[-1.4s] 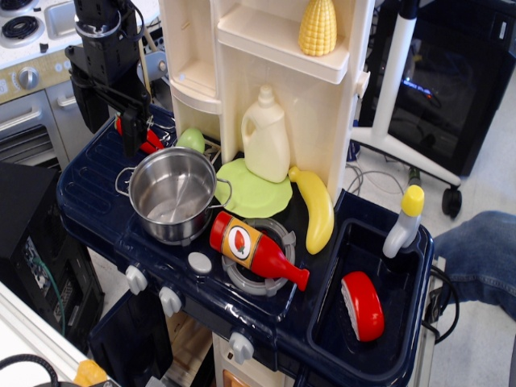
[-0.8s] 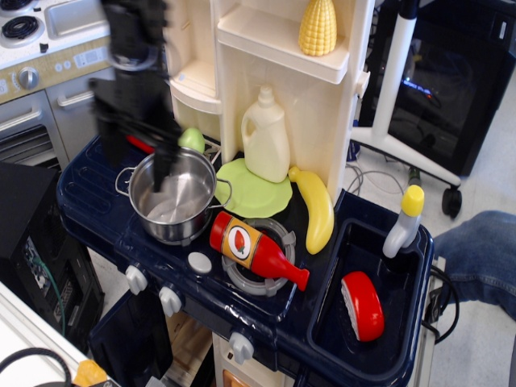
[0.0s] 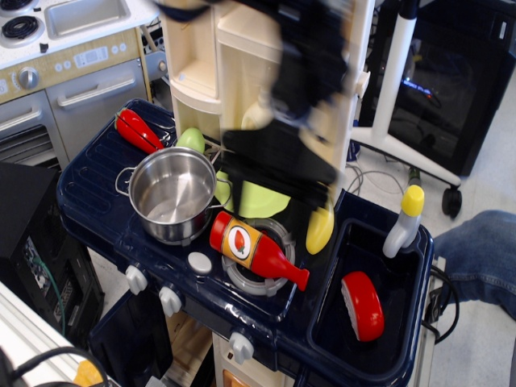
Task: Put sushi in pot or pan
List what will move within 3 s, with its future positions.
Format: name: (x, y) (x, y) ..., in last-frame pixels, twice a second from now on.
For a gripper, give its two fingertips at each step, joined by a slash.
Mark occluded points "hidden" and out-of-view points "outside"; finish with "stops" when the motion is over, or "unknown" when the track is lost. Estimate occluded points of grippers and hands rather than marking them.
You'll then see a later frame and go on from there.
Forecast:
red and white sushi: (363, 306) (363, 306) (363, 306) (363, 306) (363, 306) (332, 256) (313, 226)
black robot gripper: (236, 213)/(298, 235) (278, 249)/(343, 266) (320, 286)/(388, 296) (335, 309)/(402, 315) (332, 323)/(395, 327) (306, 262)/(359, 273) (290, 226)/(337, 241)

